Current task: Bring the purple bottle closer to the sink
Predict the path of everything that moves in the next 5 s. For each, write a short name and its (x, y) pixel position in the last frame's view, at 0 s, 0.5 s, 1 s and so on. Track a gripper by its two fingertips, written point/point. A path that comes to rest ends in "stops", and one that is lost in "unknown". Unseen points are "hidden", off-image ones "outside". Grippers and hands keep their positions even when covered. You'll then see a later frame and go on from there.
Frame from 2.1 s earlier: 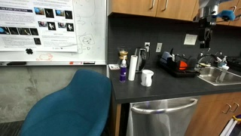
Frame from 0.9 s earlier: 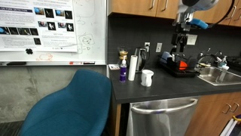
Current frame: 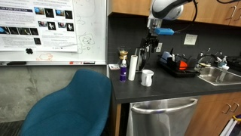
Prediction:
purple pump bottle: (123, 71) (123, 71) (123, 71) (123, 71) (123, 71) (123, 71) (123, 71) (123, 70) (123, 69) (121, 67) (125, 64)
black robot gripper: (142, 52)/(153, 53) (133, 51)/(146, 52) (128, 49)/(142, 51) (123, 50)/(138, 51) (119, 52)/(132, 53) (119, 55)/(131, 57) (122, 56)/(130, 57) (123, 56)/(127, 57) (123, 55)/(126, 55) (122, 51)/(125, 52) (126, 47)/(129, 48)

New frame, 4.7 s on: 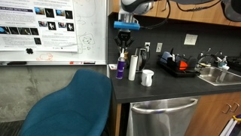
purple pump bottle: (120, 66) (129, 62) (138, 59) (148, 60) (147, 61) (147, 62) (147, 62) (147, 61) (147, 62) (149, 62) (160, 62)
black robot gripper: (122, 50)/(125, 50) (131, 45)/(134, 45) (140, 42)/(143, 42) (149, 42)/(153, 42) (149, 43)/(152, 43) (149, 43)/(152, 44) (149, 43)/(152, 44) (149, 43)/(152, 44) (149, 44)/(152, 44) (151, 44)/(155, 44) (162, 45)/(165, 45)

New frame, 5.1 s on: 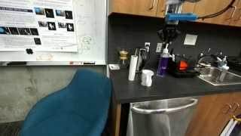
purple pump bottle: (163, 63) (172, 63) (180, 63) (182, 63) (190, 64) (194, 65) (198, 66) (202, 67) (204, 68) (207, 68) (205, 69)
black robot gripper: (166, 45)/(169, 45) (175, 46)/(178, 47) (184, 48)/(187, 48) (187, 48)/(190, 48) (194, 48)/(197, 49) (199, 50)/(202, 50) (203, 52)/(206, 52) (205, 53)/(208, 54) (207, 55)/(210, 55) (209, 56)/(212, 57) (207, 57)/(211, 58)

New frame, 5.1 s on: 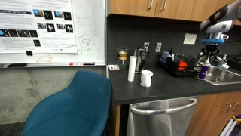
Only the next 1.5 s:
black robot gripper: (207, 58)/(210, 58) (204, 57)/(212, 57) (201, 52)/(212, 53) (199, 47)/(212, 48)

